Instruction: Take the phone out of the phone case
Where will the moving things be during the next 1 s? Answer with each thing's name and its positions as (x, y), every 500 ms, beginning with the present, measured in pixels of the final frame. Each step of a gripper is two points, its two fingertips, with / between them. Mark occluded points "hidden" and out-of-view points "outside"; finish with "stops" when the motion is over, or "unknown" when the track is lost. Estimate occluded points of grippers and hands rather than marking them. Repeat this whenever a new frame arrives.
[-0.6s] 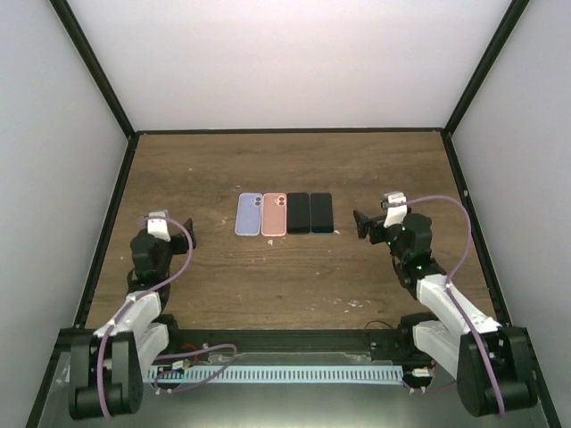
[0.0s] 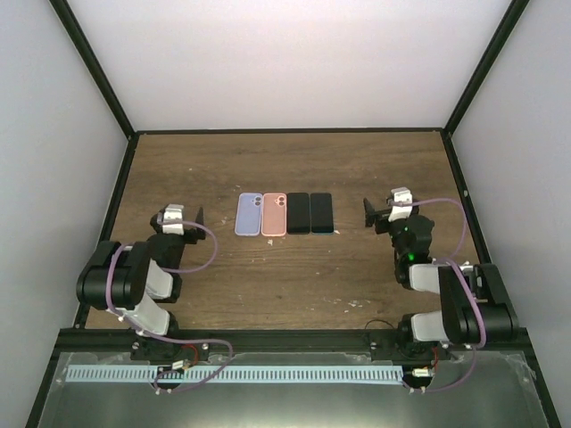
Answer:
robot's left gripper: (169, 205)/(201, 208) (173, 189)/(204, 193) (170, 192)/(201, 194)

